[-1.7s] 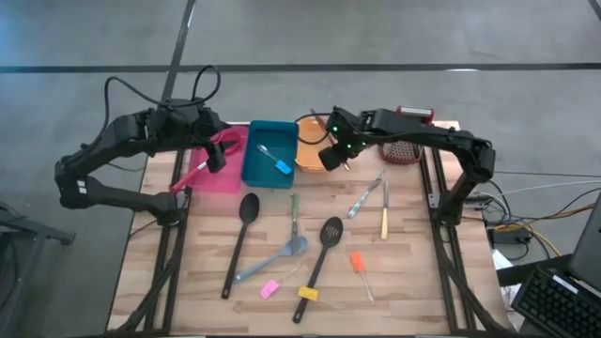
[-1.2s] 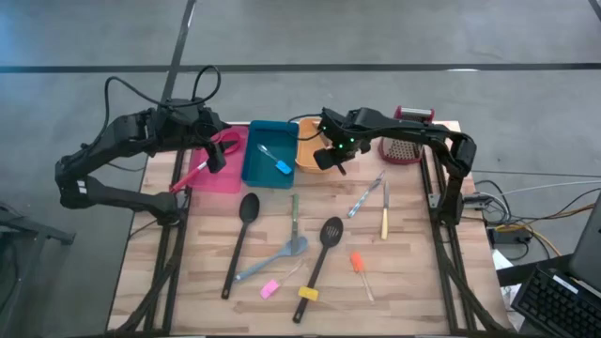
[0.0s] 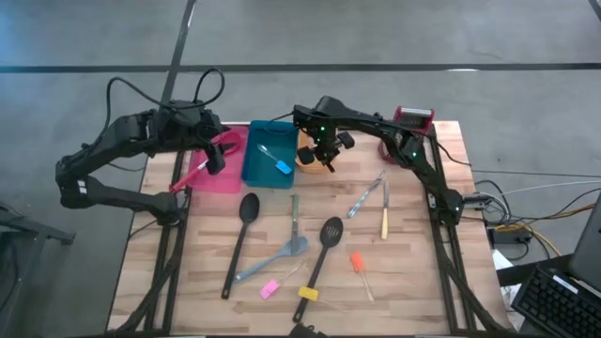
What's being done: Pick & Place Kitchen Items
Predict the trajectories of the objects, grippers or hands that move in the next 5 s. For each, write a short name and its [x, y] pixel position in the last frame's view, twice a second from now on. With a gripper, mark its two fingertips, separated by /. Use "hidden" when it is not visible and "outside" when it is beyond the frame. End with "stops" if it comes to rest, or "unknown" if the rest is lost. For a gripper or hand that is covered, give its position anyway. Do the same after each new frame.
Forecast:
robot's left gripper: [229, 129]/[235, 143] [230, 134]/[235, 148] [230, 134]/[236, 148] [229, 135]/[235, 148] [230, 137]/[236, 150] [229, 154]/[235, 166] [227, 185]/[234, 196] [235, 215]/[242, 225] [235, 222]/[243, 232] [239, 231]/[247, 240] [241, 234]/[247, 242]
robot's right gripper: [325, 166]/[326, 165] [324, 167]/[328, 165] [325, 151]/[331, 148] [323, 131]/[328, 128] [334, 127]/[336, 125] [337, 162]/[338, 160] [338, 184]/[339, 182] stops

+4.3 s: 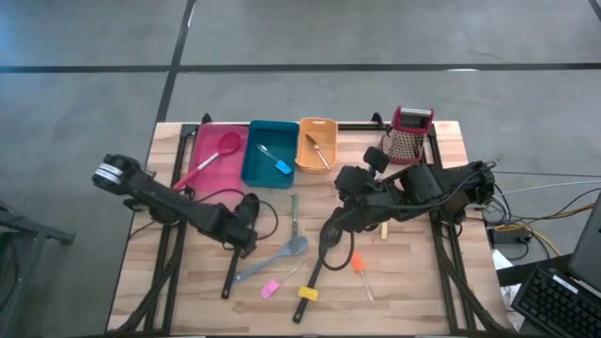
black solid serving spoon: [239, 243] [239, 242] [242, 240] [249, 229] [243, 189] [229, 154] [220, 148] [202, 152] [200, 158] [201, 162] [203, 163]
robot's left gripper: [237, 228]/[245, 238] [240, 232]/[247, 242] [243, 238]/[245, 241] [259, 231]/[260, 236] [254, 177]/[255, 181] [232, 146]/[234, 151] [222, 144]/[224, 148] [206, 145]/[208, 148] [204, 156]/[207, 160] [206, 160]/[208, 164] [206, 159]/[210, 164]
robot's right gripper: [337, 182]/[339, 178] [338, 181]/[339, 179] [337, 181]/[339, 178] [339, 182]/[341, 177] [340, 188]/[341, 185] [352, 204]/[353, 202] [349, 213]/[349, 213] [354, 210]/[354, 210] [355, 205]/[355, 205] stops

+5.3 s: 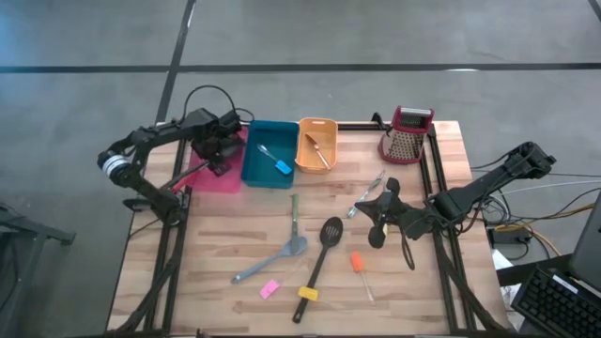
robot's left gripper: [203, 156]/[211, 166] [249, 147]/[258, 159] [261, 192]/[265, 210] [268, 187]/[273, 203] [279, 191]/[282, 207] stops
robot's right gripper: [355, 205]/[355, 205] [356, 200]/[356, 200] [355, 199]/[355, 199] [354, 202]/[354, 202] [355, 201]/[355, 201] [375, 194]/[375, 194] [382, 202]/[382, 202] [380, 210]/[384, 209] [379, 217]/[388, 215] [381, 226]/[388, 225] [388, 223]/[390, 222]

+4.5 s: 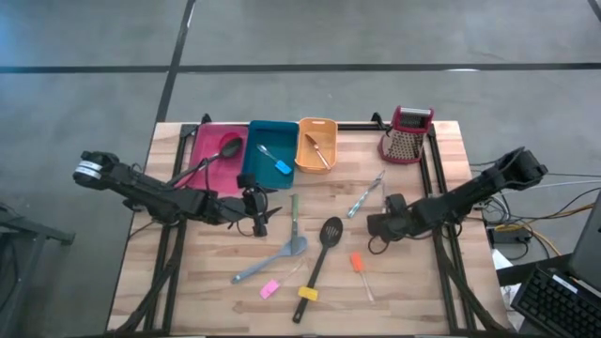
knife with cream handle: [385, 210] [387, 206] [389, 201] [379, 190] [362, 175] [348, 165] [337, 158] [329, 153] [327, 152] stops
robot's right gripper: [381, 226]/[388, 225] [388, 223]/[390, 222] [400, 215]/[402, 215] [382, 206]/[384, 205] [369, 192]/[371, 191] [348, 175]/[350, 174] [342, 166]/[344, 164] [334, 162]/[336, 161] [327, 162]/[328, 161] [325, 161]/[330, 158] [321, 152]/[330, 147]

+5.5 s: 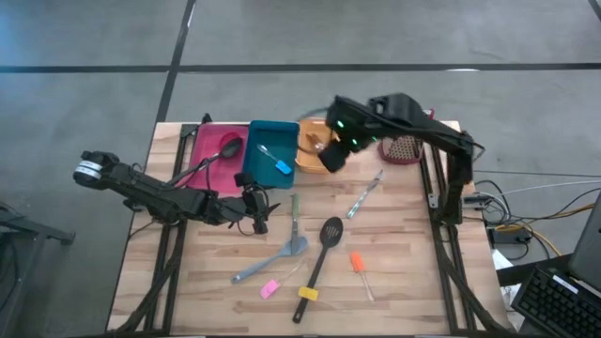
yellow spatula with clear handle: [320, 300] [320, 300] [320, 300] [320, 300] [320, 300] [320, 300] [326, 294] [340, 264] [342, 239] [329, 238] [314, 239]
robot's left gripper: [275, 187]/[280, 202] [275, 187]/[279, 203] [275, 187]/[279, 203] [274, 188]/[279, 203] [274, 191]/[278, 207] [273, 192]/[277, 207] [273, 192]/[277, 207] [274, 191]/[279, 207] [296, 213]/[295, 231] [313, 225]/[310, 243] [316, 228]/[312, 247]
robot's right gripper: [332, 152]/[337, 147] [342, 205]/[342, 202] [344, 267]/[344, 264] [337, 295]/[339, 282] [325, 311]/[327, 295] [322, 306]/[323, 294] [331, 295]/[331, 294] [338, 268]/[339, 267] [347, 224]/[347, 223] [321, 245]/[321, 244] [308, 238]/[309, 237]

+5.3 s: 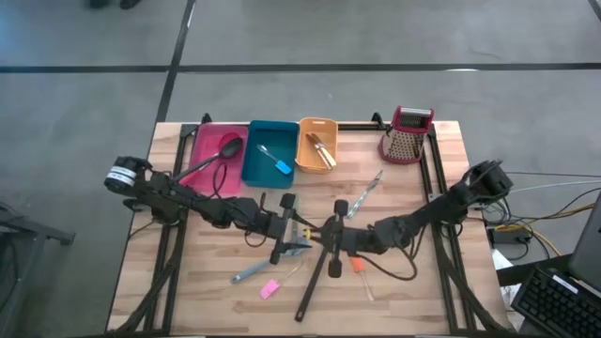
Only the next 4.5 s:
yellow spatula with clear handle: [308, 235] [307, 235] [305, 230] [271, 183] [269, 133] [273, 134] [271, 146] [270, 151] stops
robot's left gripper: [316, 228]/[312, 246] [315, 232]/[313, 241] [311, 232]/[310, 237] [272, 181]/[274, 186] [261, 138]/[263, 141] [266, 148]/[269, 150] [263, 160]/[265, 162] [263, 163]/[265, 165] [259, 155]/[269, 163] [278, 155]/[285, 166]
robot's right gripper: [303, 234]/[303, 233] [301, 235]/[302, 234] [301, 235]/[302, 232] [314, 220]/[319, 209] [324, 204]/[334, 193] [338, 198]/[346, 189] stops

